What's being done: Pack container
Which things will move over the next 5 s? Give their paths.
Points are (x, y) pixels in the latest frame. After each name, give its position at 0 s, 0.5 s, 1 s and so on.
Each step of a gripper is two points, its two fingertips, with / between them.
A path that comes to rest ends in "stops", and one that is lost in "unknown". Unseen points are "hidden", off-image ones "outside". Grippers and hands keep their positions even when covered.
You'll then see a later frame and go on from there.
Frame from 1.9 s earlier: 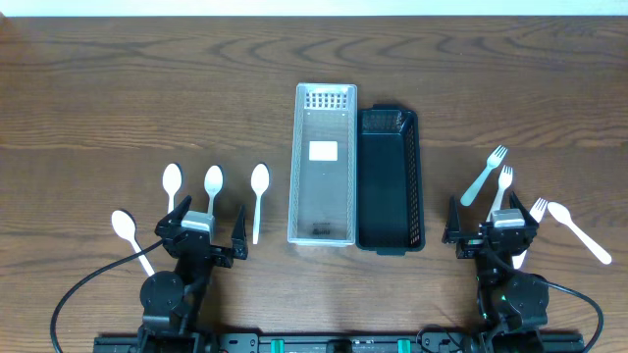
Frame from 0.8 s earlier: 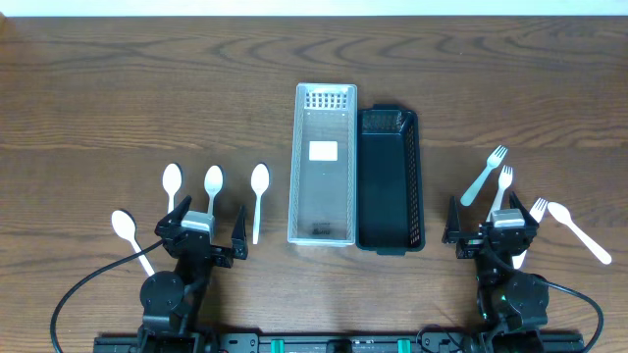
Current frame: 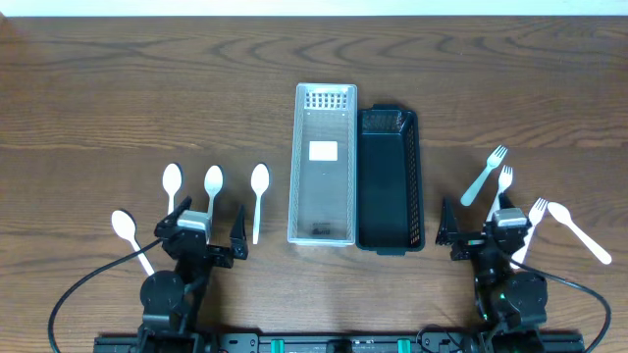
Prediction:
light blue plastic fork: (485, 175) (485, 175) (485, 175) (485, 175) (485, 175) (485, 175) (480, 173) (475, 171) (472, 174) (438, 130) (391, 174)
robot's left gripper: (191, 200)/(241, 208) (157, 203)/(215, 200) (157, 183)/(216, 177) stops
robot's right gripper: (447, 200)/(499, 196) (469, 180)/(522, 188) (483, 144)/(534, 160) (469, 149)/(512, 167) (456, 164)/(497, 182) (453, 163)/(493, 181) (464, 166)/(482, 175) (470, 167)/(477, 170) (473, 172)/(474, 173) (435, 126)/(436, 126) (387, 167)/(394, 167)

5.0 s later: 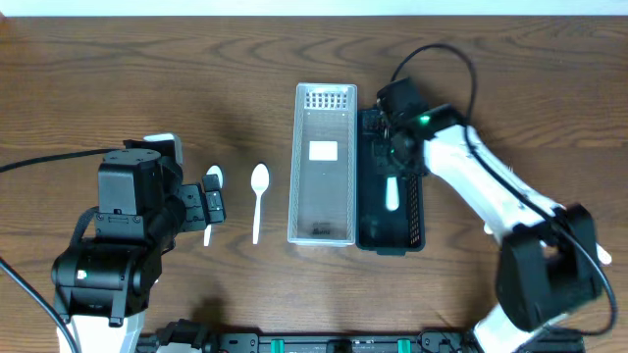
light blue plastic fork: (391, 174) (383, 182) stops
white plastic fork: (499, 199) (499, 199) (499, 199) (499, 199) (498, 198) (495, 198) (481, 177) (435, 158) (388, 185) (394, 190) (394, 190)
robot's right gripper: (387, 167)/(394, 167) (392, 146)/(411, 147) (504, 144)/(532, 160) (490, 168)/(521, 183) (491, 172)/(512, 183) (496, 175)/(507, 180) (489, 179)/(498, 183) (427, 117)/(438, 119) (382, 156)/(391, 157) (386, 147)/(411, 149) (531, 141)/(566, 165)

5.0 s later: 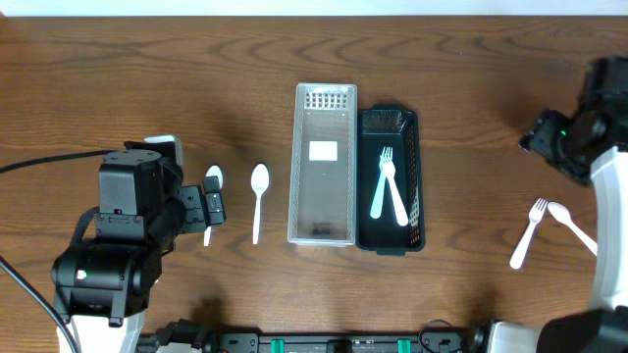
white plastic fork: (529, 232) (529, 232) (529, 232) (528, 232) (525, 230) (523, 227) (508, 217) (443, 179) (402, 164) (399, 182) (397, 189)
robot's right gripper: (531, 141)/(566, 165) (523, 194)/(563, 223) (517, 200)/(554, 227) (512, 204)/(548, 230) (510, 212)/(540, 233) (520, 219)/(528, 225) (516, 219)/(517, 220) (451, 137)/(452, 138) (396, 163)/(397, 163) (380, 175)/(401, 176) (432, 99)/(461, 105)

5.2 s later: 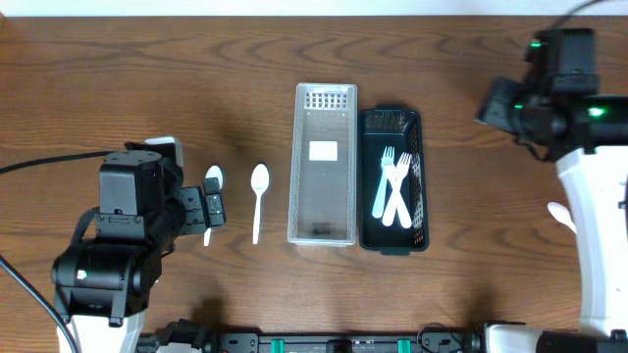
robot's right gripper: (488, 102)/(519, 115) (566, 158)/(588, 186) (548, 173)/(557, 216) (550, 177)/(552, 220) (555, 188)/(553, 220) (562, 195)/(555, 224) (570, 217)/(562, 241) (568, 222)/(562, 244) (567, 219)/(562, 245) (560, 210)/(558, 237) (558, 214)/(557, 234)

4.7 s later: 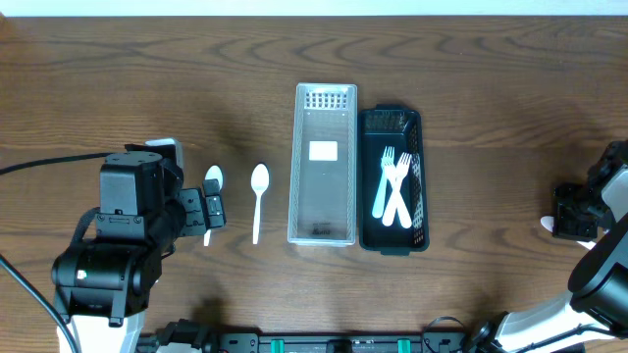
white plastic spoon: (575, 236) (575, 235) (573, 232) (571, 229) (566, 221) (552, 194) hidden hidden (387, 188) (372, 188) (369, 188)
robot's right gripper: (559, 211)/(558, 235) (558, 215)/(557, 233) (556, 219)/(555, 232) (549, 219)/(549, 232) (548, 216)/(551, 229) (527, 187)/(535, 198) (451, 160)/(464, 166) (389, 183)/(403, 184) (380, 195)/(397, 195) (372, 165)/(411, 162) (480, 109)/(534, 135)

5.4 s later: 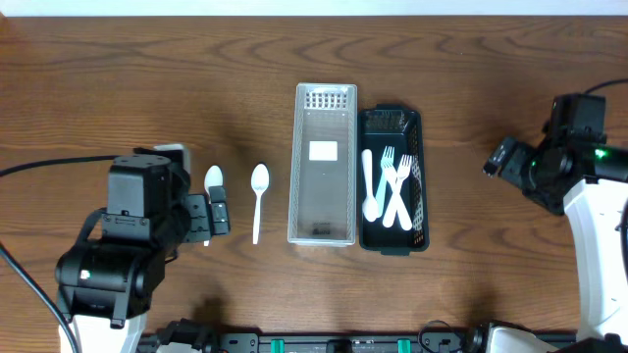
white plastic spoon: (258, 198) (258, 198) (258, 198) (258, 198) (258, 198) (258, 198) (256, 198) (256, 193) (271, 184) (326, 178) (324, 195)
robot's left gripper: (164, 200)/(222, 196) (195, 160)/(247, 157) (216, 184)/(262, 183) (231, 189)/(275, 191) (233, 197)/(276, 200) (235, 201)/(275, 203) (248, 199)/(263, 199) (255, 198)/(257, 198) (269, 162)/(271, 163) (332, 172)/(333, 173) (313, 179)/(344, 185)

